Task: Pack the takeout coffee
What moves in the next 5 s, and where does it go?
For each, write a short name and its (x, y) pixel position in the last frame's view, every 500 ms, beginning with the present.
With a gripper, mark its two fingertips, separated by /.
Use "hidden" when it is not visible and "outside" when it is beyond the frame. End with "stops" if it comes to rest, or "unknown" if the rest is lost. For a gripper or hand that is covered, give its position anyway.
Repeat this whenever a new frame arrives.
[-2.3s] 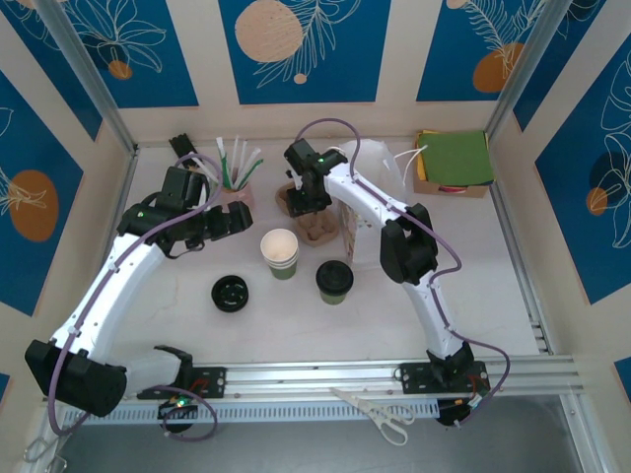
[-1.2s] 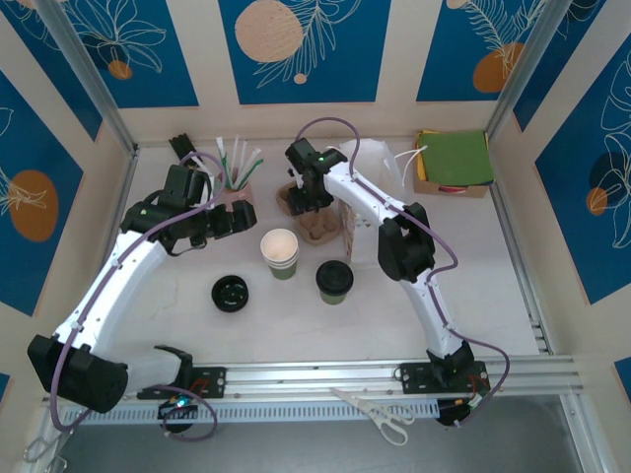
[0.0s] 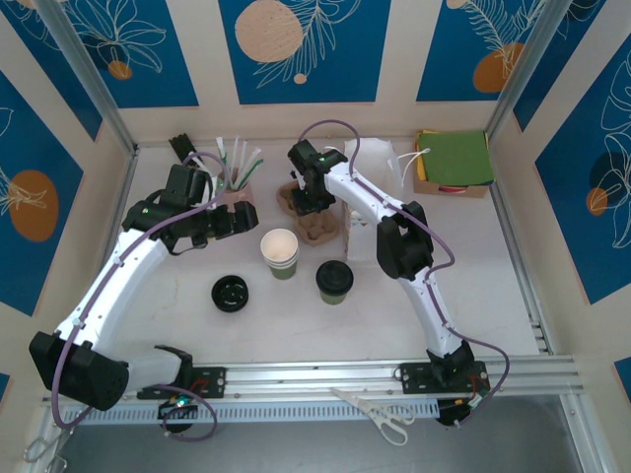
brown cardboard cup carrier: (308, 212) (306, 206) (303, 193) (301, 182) (294, 172) (288, 150) (292, 122) (338, 102) (365, 134) (373, 158) (375, 169)
robot's left gripper: (218, 231)/(252, 220) (218, 231)/(252, 220) (218, 231)/(252, 220) (218, 230)/(251, 219) (217, 229)/(250, 218) (215, 229)/(248, 219) (211, 231)/(245, 221) (216, 231)/(248, 222) (244, 232)/(274, 229) stops
robot's right gripper: (304, 212)/(314, 209) (304, 209)/(314, 206) (300, 193)/(310, 191) (297, 180)/(308, 178) (290, 170)/(301, 169) (284, 152)/(296, 151) (286, 126)/(299, 126) (330, 99)/(345, 100) (364, 136)/(378, 138) (367, 156)/(380, 159) (370, 168)/(382, 171)

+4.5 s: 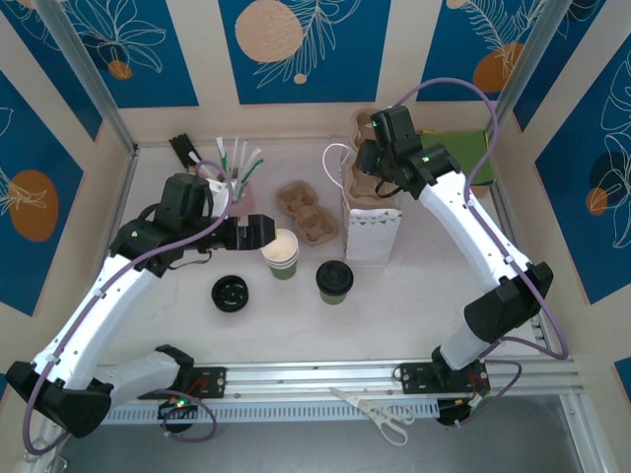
brown cardboard cup carrier: (373, 158) (375, 169) (374, 177) (373, 186) (373, 194) (372, 199) (370, 197) stops
robot's right gripper: (367, 156)/(380, 159) (370, 168)/(382, 171) (369, 183)/(382, 185) (365, 190)/(377, 192) (365, 199)/(377, 201) (365, 204)/(377, 206) (363, 200)/(375, 201) (362, 196)/(374, 197) (364, 193)/(377, 194) (361, 191)/(374, 191) (363, 201)/(375, 201)

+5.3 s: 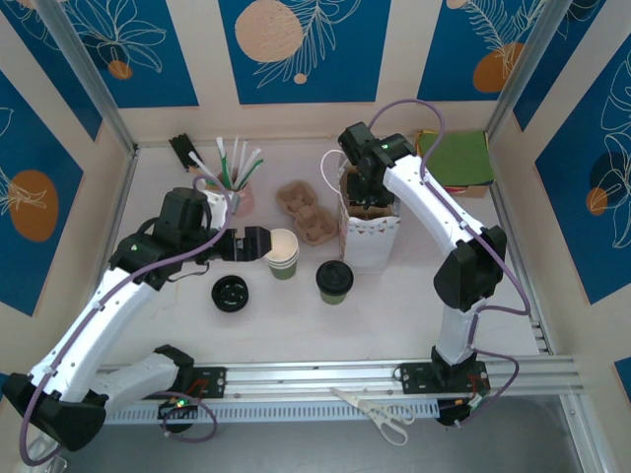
brown cardboard cup carrier: (369, 197) (369, 192) (372, 187) (377, 187) (382, 188) (386, 190) (386, 197) (385, 206) (384, 213) stops
white paper bag: (369, 211) (370, 209) (373, 210) (378, 213) (383, 214) (387, 215) stops
robot's left gripper: (240, 240)/(270, 241) (252, 216)/(283, 214) (254, 215)/(283, 212) (257, 217)/(287, 213) (263, 218)/(292, 215) (295, 203)/(319, 202) (331, 185)/(349, 186) (338, 184)/(358, 185) (332, 184)/(357, 186) stops
robot's right gripper: (362, 201)/(375, 202) (363, 196)/(376, 196) (367, 184)/(380, 184) (365, 192)/(378, 193) (371, 195)/(384, 196) (381, 196)/(394, 198) (379, 207)/(392, 208) (377, 215)/(390, 217) (377, 221)/(389, 223) stops

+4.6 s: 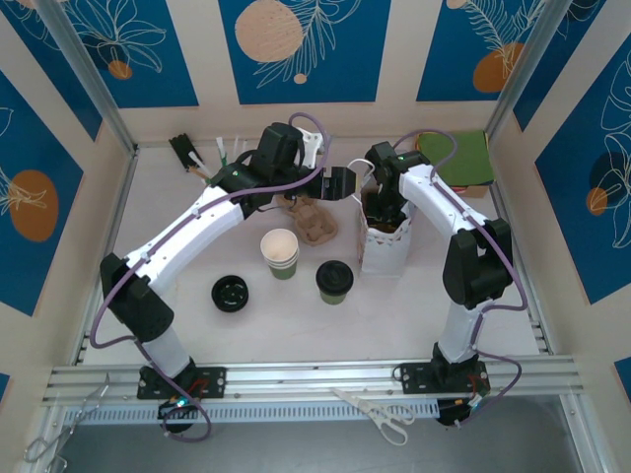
brown cardboard cup carrier: (383, 216) (384, 212) (384, 208) (385, 204) (385, 205) (386, 208) (386, 213) (386, 219) (385, 227) (382, 235) (382, 236)
robot's left gripper: (328, 182)/(355, 184) (329, 182)/(355, 184) (347, 182)/(363, 184) (355, 182)/(359, 182) (358, 183)/(359, 183) stops
robot's right gripper: (377, 225)/(389, 226) (377, 223)/(389, 224) (375, 215)/(387, 216) (381, 210)/(394, 212) (379, 211)/(393, 212) (382, 216)/(395, 217) (383, 221)/(396, 222) (379, 221)/(397, 223) (377, 219)/(398, 222) (385, 203)/(406, 207) (406, 189)/(428, 195)

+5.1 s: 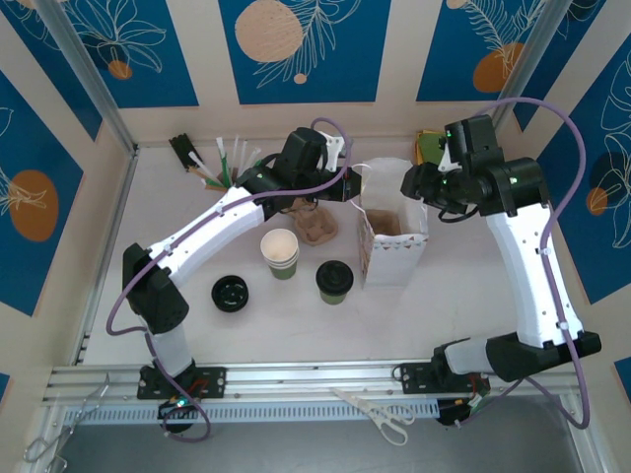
white paper bag: (392, 223) (392, 223) (391, 223) (384, 222) (378, 222) stops
robot's left gripper: (361, 186)/(362, 186) (360, 187)/(362, 187) (355, 188)/(357, 188) (355, 189)/(356, 189) (355, 189)/(356, 189) (355, 189)/(356, 189) (356, 190)/(357, 190) (355, 192)/(357, 193) (353, 193)/(359, 193) (340, 187)/(354, 188) (321, 187)/(345, 190)
robot's right gripper: (410, 187)/(432, 195) (423, 186)/(432, 190) (446, 210)/(448, 210) (431, 219)/(436, 222) (428, 200)/(446, 210) (437, 178)/(455, 188) (434, 210)/(438, 213) (431, 194)/(445, 203) (419, 173)/(442, 179) (381, 183)/(401, 184) (373, 197)/(392, 197)

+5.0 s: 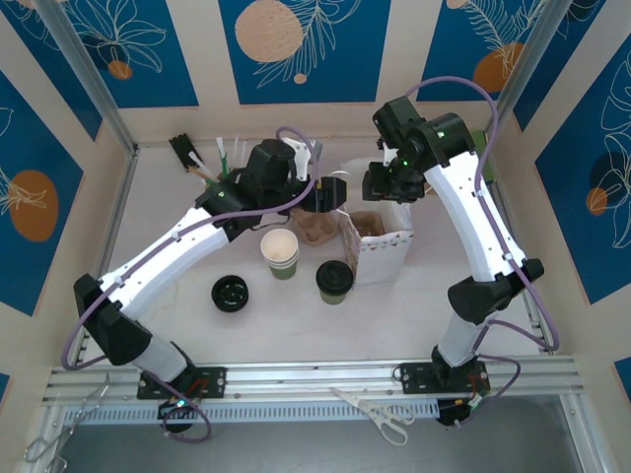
robot's left gripper: (321, 187)/(345, 190) (303, 188)/(336, 192) (297, 192)/(332, 195) (293, 195)/(328, 199) (291, 194)/(327, 198) (292, 193)/(327, 196) (289, 192)/(325, 195) (274, 193)/(310, 196) (239, 218)/(276, 218) (219, 240)/(256, 239) (222, 247)/(258, 245)
robot's right gripper: (373, 197)/(392, 197) (371, 201)/(391, 201) (371, 201)/(390, 202) (371, 201)/(390, 202) (369, 202)/(388, 203) (368, 203)/(387, 203) (369, 201)/(389, 201) (363, 198)/(385, 197) (326, 216)/(350, 210) (308, 271)/(334, 262) (319, 272)/(345, 267)

